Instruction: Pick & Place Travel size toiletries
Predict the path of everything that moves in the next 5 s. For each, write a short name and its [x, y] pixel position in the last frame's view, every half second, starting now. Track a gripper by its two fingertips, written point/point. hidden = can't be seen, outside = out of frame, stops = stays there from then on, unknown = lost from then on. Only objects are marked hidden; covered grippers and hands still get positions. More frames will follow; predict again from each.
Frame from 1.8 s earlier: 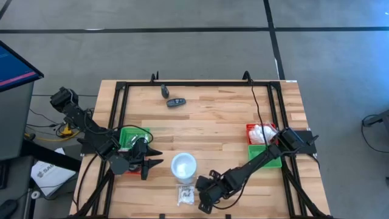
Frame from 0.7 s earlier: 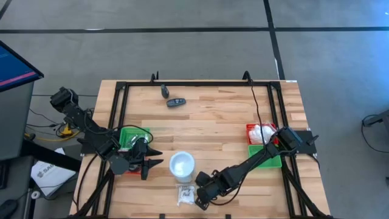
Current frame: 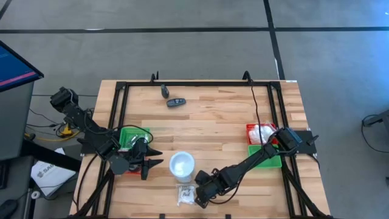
silver nail clipper: hidden hidden [198, 182] [201, 182] [204, 179] [207, 166] [211, 154] [206, 142] [195, 129] [185, 117] [179, 118]
robot's left gripper: [163, 154]/[164, 160] [163, 154]/[164, 160] [163, 154]/[164, 161] [163, 154]/[164, 161] [163, 155]/[164, 161] [163, 155]/[164, 161] [163, 154]/[164, 161] [163, 151]/[164, 158] [163, 146]/[164, 153] [161, 140]/[164, 147] [163, 130]/[166, 136]
robot's right gripper: [200, 193]/[204, 188] [199, 193]/[204, 186] [204, 190]/[207, 187] [211, 184]/[212, 183] [214, 177]/[215, 175] [216, 169]/[217, 167] [218, 159]/[220, 158] [218, 145]/[219, 143] [207, 130]/[208, 128] [192, 121]/[193, 119] [185, 121]/[185, 119]

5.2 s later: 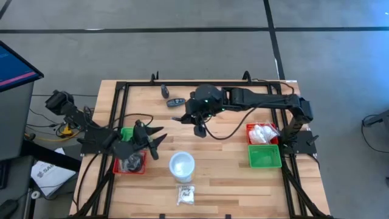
silver nail clipper: [176, 119] [174, 123] [174, 128] [172, 131] [170, 133] [167, 135] [163, 136] [152, 139] [142, 140] stops
robot's left gripper: [164, 127]/[167, 133] [169, 126]/[172, 132] [171, 127]/[173, 135] [174, 129]/[174, 137] [175, 132]/[175, 134] [174, 133]/[174, 135] [164, 133]/[164, 134] [153, 136]/[153, 137] [143, 135]/[143, 136] [137, 135]/[138, 136] [136, 135]/[138, 136]
robot's right gripper: [182, 122]/[182, 120] [180, 126]/[179, 124] [179, 131]/[179, 129] [176, 133]/[176, 131] [177, 134]/[176, 132] [180, 134]/[179, 130] [185, 135]/[184, 130] [185, 139]/[184, 134] stops

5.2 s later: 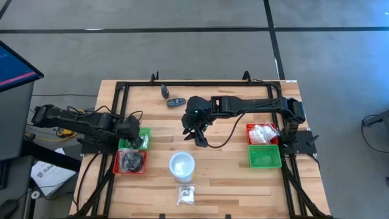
robot's left gripper: [137, 134]/[138, 136] [137, 134]/[139, 136] [145, 133]/[147, 136] [156, 134]/[157, 137] [160, 135]/[161, 139] [160, 131]/[162, 135] [161, 130]/[162, 134] [161, 130]/[162, 134] [159, 120]/[161, 124] [168, 111]/[170, 114] [173, 103]/[176, 107]
robot's right gripper: [184, 140]/[183, 135] [184, 139]/[183, 134] [184, 139]/[183, 134] [188, 139]/[187, 134] [193, 133]/[192, 129] [192, 121]/[192, 116] [186, 104]/[187, 101] [178, 107]/[179, 103] [173, 110]/[173, 107] [179, 122]/[179, 118] [180, 124]/[179, 120]

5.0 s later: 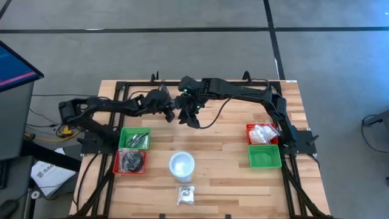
dark gray toiletry bottle: [177, 103] [177, 106] [177, 106] hidden hidden hidden hidden hidden hidden [191, 102] [191, 102]
robot's left gripper: [173, 103]/[176, 107] [173, 100]/[177, 105] [174, 104]/[177, 109] [174, 107]/[177, 113] [175, 105]/[179, 110] [179, 106]/[182, 111] [182, 104]/[185, 109] [181, 110]/[181, 110] [179, 102]/[180, 104] [182, 100]/[185, 104] [188, 100]/[191, 105]
robot's right gripper: [180, 124]/[179, 120] [181, 126]/[180, 122] [181, 127]/[180, 123] [181, 127]/[180, 123] [181, 128]/[180, 124] [181, 128]/[180, 124] [181, 129]/[180, 125] [193, 127]/[192, 123] [215, 116]/[215, 113] [224, 115]/[224, 113] [227, 116]/[227, 113]

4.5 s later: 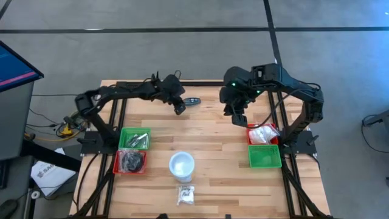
dark gray toiletry bottle: [191, 102] [191, 102] [192, 101] [193, 100] [194, 101] [196, 104] [198, 109] [199, 117] [200, 118] stops
robot's left gripper: [182, 100]/[185, 104] [188, 100]/[191, 105] [187, 104]/[189, 109] [188, 96]/[190, 101] [187, 100]/[189, 106] [189, 102]/[190, 108] [189, 108]/[190, 114] [189, 115]/[189, 121] [185, 120]/[185, 125] [189, 117]/[189, 125] [195, 116]/[195, 125]

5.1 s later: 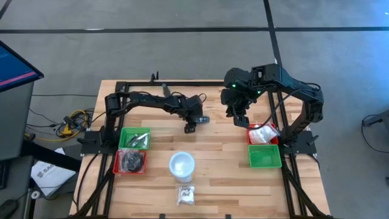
dark gray toiletry bottle: [201, 120] [201, 119] [203, 116] [204, 114] [205, 114] [204, 122] [204, 128] [211, 130] [232, 135] [243, 133] [243, 133]
robot's left gripper: [196, 116]/[196, 125] [195, 117]/[196, 123] [197, 116]/[198, 122] [198, 109]/[199, 117] [199, 115]/[199, 123] [200, 123]/[200, 131] [200, 124]/[200, 132] [201, 125]/[201, 130] [200, 128]/[200, 128] [191, 132]/[191, 133] [187, 135]/[187, 137]
robot's right gripper: [227, 117]/[227, 114] [227, 117]/[227, 114] [227, 117]/[227, 114] [221, 123]/[220, 120] [217, 128]/[217, 122] [213, 132]/[212, 122] [213, 134]/[211, 123] [213, 129]/[211, 118] [218, 132]/[218, 122] [220, 129]/[223, 122] [229, 133]/[233, 128]

